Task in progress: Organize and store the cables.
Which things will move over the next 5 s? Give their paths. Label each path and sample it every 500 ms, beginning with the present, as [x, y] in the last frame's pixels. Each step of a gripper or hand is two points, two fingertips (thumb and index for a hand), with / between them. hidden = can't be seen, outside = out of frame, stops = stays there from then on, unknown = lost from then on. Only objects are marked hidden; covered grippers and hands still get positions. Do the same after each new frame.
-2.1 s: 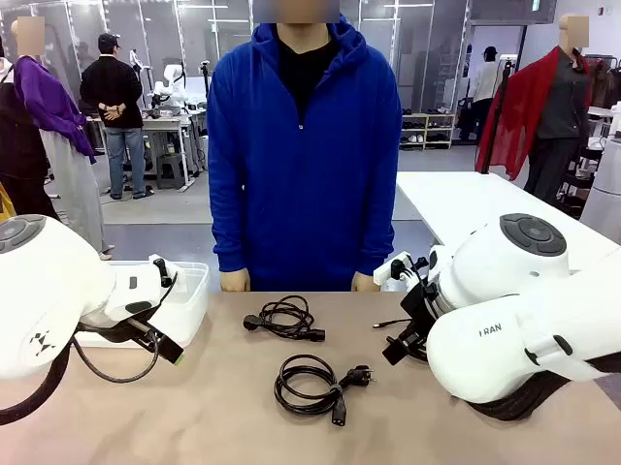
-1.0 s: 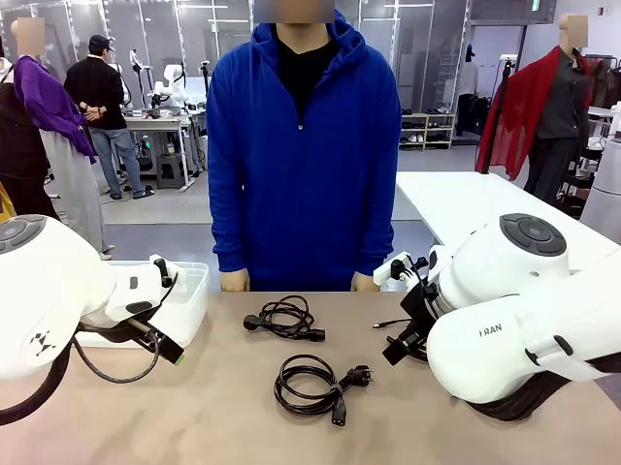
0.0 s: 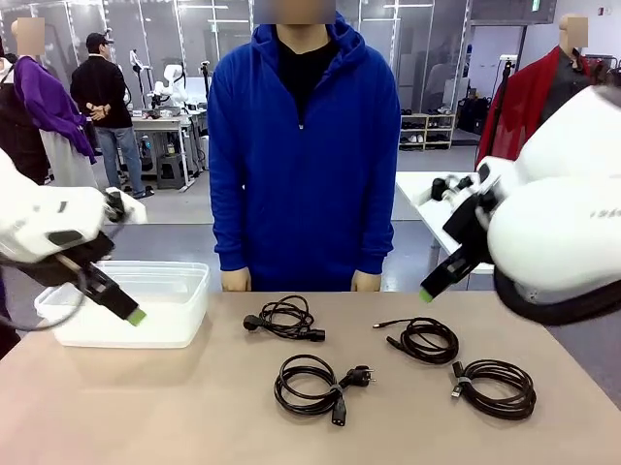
black power cable: [285, 320] [285, 320] [285, 320] [285, 320] [285, 320] [285, 320] [285, 320] [296, 302] [309, 280] [322, 258] [333, 238]
hand on the left: [248, 292]/[241, 299] [248, 291]/[240, 299] [247, 291]/[240, 298] [247, 291]/[240, 298] [250, 292]/[243, 299] [262, 289]/[254, 296] [273, 286]/[266, 292] [289, 270]/[281, 278] [305, 251]/[297, 261] [322, 232]/[314, 244] [329, 214]/[325, 227]
hand on the right: [353, 291]/[361, 299] [353, 290]/[361, 299] [353, 290]/[361, 298] [353, 290]/[361, 298] [355, 291]/[363, 299] [358, 291]/[366, 300] [361, 291]/[369, 300] [360, 278]/[364, 289] [358, 263]/[356, 276] [356, 248]/[349, 262] [354, 226]/[347, 241]
robot's left gripper: [143, 322]/[113, 296] [70, 272]/[47, 242] [17, 240]/outside outside outside outside outside outside outside outside [87, 252]/[52, 228]
robot's right gripper: [456, 276]/[423, 300] [503, 220]/[469, 242] [552, 193]/[518, 212] [597, 194]/[565, 211] outside/[606, 234] outside/[608, 249] stops

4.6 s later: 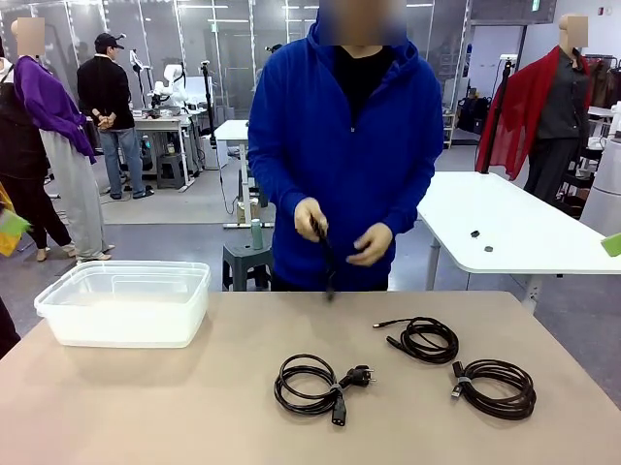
black power cable: [325, 254] [334, 234] [344, 215] [353, 194] [362, 194] [385, 183] [391, 180] stops
hand on the left: [325, 228]/[317, 240] [330, 211]/[327, 223] [335, 193]/[337, 207] [342, 175]/[343, 190] [355, 180]/[359, 194] [393, 174]/[390, 186] [397, 171]/[394, 183] [392, 170]/[390, 182] [386, 169]/[386, 180] [385, 175]/[382, 183] [387, 177]/[381, 185]
hand on the right: [355, 245]/[347, 260] [354, 221]/[347, 237] [353, 197]/[347, 214] [363, 174]/[354, 190] [376, 173]/[367, 187] [397, 172]/[388, 191] [406, 171]/[394, 190] [412, 171]/[397, 187] [418, 171]/[400, 185] [405, 170]/[394, 185] [403, 173]/[393, 186]
robot's left gripper: [14, 228]/outside [101, 257]/[65, 234] [153, 279]/[115, 254] [194, 287]/[158, 258] [263, 290]/[228, 260] [318, 297]/[284, 267] [346, 301]/[307, 275] [356, 305]/[317, 279] [354, 304]/[315, 279] [357, 309]/[318, 283] [362, 327]/[324, 300]

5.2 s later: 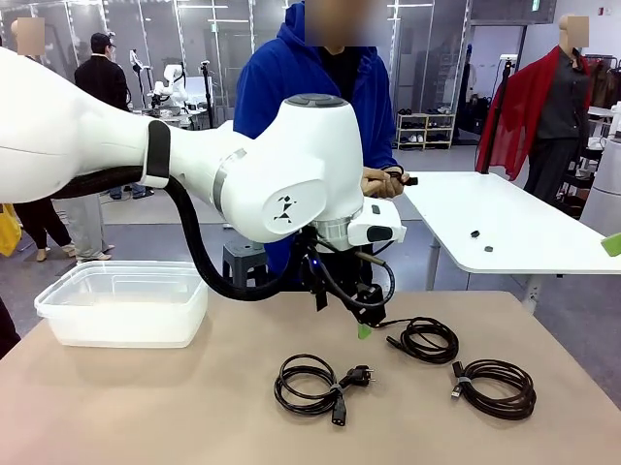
black power cable: [390, 183] [402, 189] [413, 187] [423, 186] [431, 188] [432, 190] [432, 194] [430, 203] [435, 199] [439, 191] [444, 181]
hand on the left: [388, 176]/[381, 186] [401, 187]/[397, 194] [414, 187]/[414, 194] [430, 185]/[432, 193] [444, 187]/[447, 196] [447, 192]/[447, 202] [452, 199]/[458, 205] [452, 197]/[453, 209] [458, 193]/[466, 201] [461, 187]/[470, 192] [466, 177]/[471, 183]
hand on the right: [406, 175]/[394, 188] [417, 184]/[404, 193] [430, 183]/[417, 193] [443, 185]/[431, 193] [452, 189]/[441, 194] [453, 182]/[442, 190] [456, 181]/[443, 190] [457, 187]/[443, 194] [445, 182]/[438, 191] [442, 173]/[442, 183] [448, 162]/[450, 171]
robot's left gripper: [364, 330]/[325, 304] [368, 345]/[328, 321] [368, 357]/[328, 334] [368, 359]/[327, 336] [366, 361]/[326, 338] [367, 360]/[321, 344] [367, 361]/[317, 357] [365, 362]/[315, 362] [367, 368]/[318, 368] [362, 385]/[316, 383] [362, 392]/[317, 389]

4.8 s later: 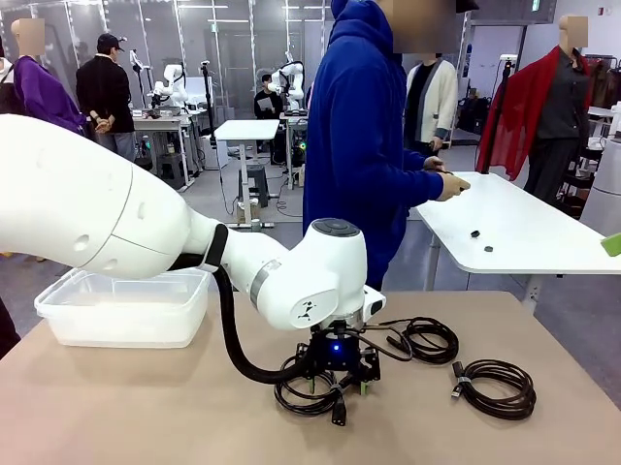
black power cable: [441, 185] [447, 174] [452, 163] [457, 161] [457, 161] [456, 161] [462, 158] [461, 156] [446, 167] [436, 172] [429, 173]
black power cable with grey tie: [319, 387] [319, 387] [319, 387] [320, 388] [321, 388] [321, 388] [314, 347] [294, 317] [224, 297] [175, 296] [135, 298]
hand on the left: [462, 182]/[470, 187] [472, 169]/[474, 176] [481, 155]/[477, 166] [486, 148]/[483, 161] [486, 148]/[482, 160] [484, 150]/[479, 161] [471, 150]/[467, 165] [464, 149]/[462, 164] [458, 165]/[453, 178] [463, 197]/[461, 203] [471, 232]/[475, 230]
hand on the right: [444, 167]/[447, 175] [454, 154]/[454, 164] [463, 141]/[460, 152] [462, 141]/[463, 151] [461, 143]/[464, 153] [460, 146]/[464, 155] [463, 147]/[458, 154] [469, 144]/[456, 151] [457, 160]/[446, 166] [447, 165]/[439, 173] [438, 168]/[434, 176]
robot's left gripper: [362, 390]/[316, 387] [355, 395]/[326, 393] [349, 393]/[332, 392] [344, 394]/[334, 393] [345, 394]/[336, 393] [344, 394]/[335, 393] [342, 352]/[333, 351] [327, 325]/[317, 322] [260, 306]/[251, 302] [181, 292]/[172, 290] [165, 302]/[156, 300]

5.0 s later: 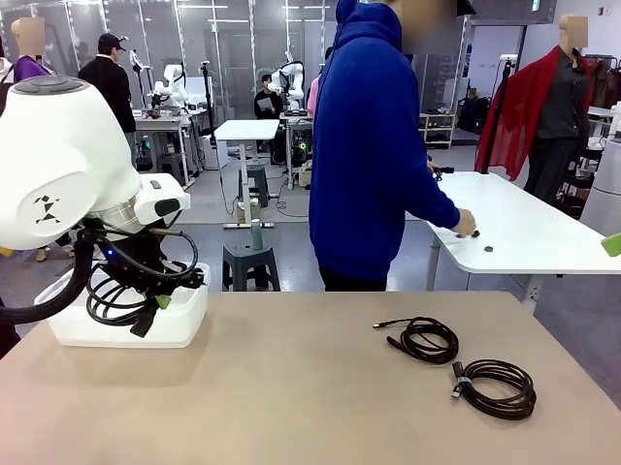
black power cable: [429, 173] [433, 173] [438, 172] [443, 172] [449, 172] [453, 172] [453, 171] [453, 171] [451, 174] [451, 176] [453, 179]
black power cable with grey tie: [135, 298] [118, 287] [103, 278] [101, 278] [99, 278] [97, 281] [100, 298] [103, 312] [106, 315] stops
small black cable tie: [475, 233] [473, 207] [470, 185] [466, 178] [461, 172] [458, 166] stops
hand on the left: [471, 232]/[475, 230] [471, 205]/[472, 208] [471, 182]/[468, 190] [466, 175]/[466, 184] [462, 169]/[464, 179] [458, 163]/[463, 174] [457, 161]/[462, 171] [455, 159]/[460, 170] [452, 162]/[455, 171] stops
hand on the right: [438, 168]/[434, 176] [442, 166]/[436, 174] [447, 164]/[439, 171] [452, 160]/[443, 168] [456, 157]/[446, 165] [459, 153]/[449, 162] [454, 148]/[448, 158] [450, 145]/[447, 155] [452, 154]/[444, 161] [454, 155]/[445, 163] [460, 158]/[449, 164]
robot's left gripper: [165, 302]/[156, 300] [165, 303]/[156, 301] [122, 275]/[113, 272] [104, 257]/[96, 255] [111, 264]/[104, 263] [118, 282]/[111, 281] [122, 301]/[115, 300] [121, 315]/[112, 315] [130, 315]/[104, 315] [136, 311]/[98, 313] [136, 312]/[97, 313]

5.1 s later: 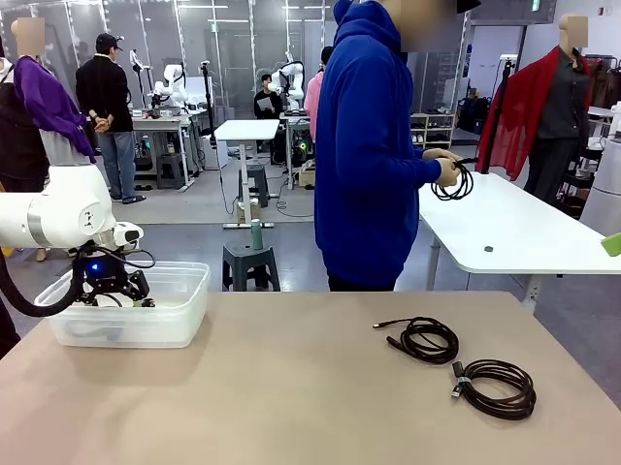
black power cable: [453, 179] [449, 188] [449, 192] [450, 191] [446, 189] [443, 186] [444, 181] [446, 176] [447, 174] [449, 171] [452, 167]
small black cable tie: [456, 167] [455, 177] [455, 181] [458, 180] [460, 179] hidden hidden hidden hidden hidden hidden
hand on the left: [455, 164]/[459, 172] [453, 173]/[457, 183] [453, 177]/[458, 188] [457, 176]/[459, 186] [459, 165]/[461, 175] [471, 157]/[473, 166] [475, 157]/[479, 166] [470, 153]/[477, 163] [468, 149]/[477, 161] [471, 148]/[478, 162] [475, 142]/[480, 158]
hand on the right: [461, 159]/[450, 165] [455, 168]/[447, 174] [454, 172]/[447, 178] [455, 170]/[447, 177] [452, 160]/[447, 169] [448, 153]/[450, 163] [451, 152]/[453, 161] [455, 149]/[456, 157] [456, 146]/[458, 155] [461, 143]/[461, 153] [467, 139]/[463, 149]
robot's left gripper: [136, 312]/[97, 313] [136, 312]/[97, 313] [136, 311]/[97, 313] [124, 271]/[84, 270] [113, 249]/[72, 240] [114, 259]/[77, 247] [64, 233]/[32, 218] [37, 222]/[23, 201] [47, 215]/[32, 194] stops

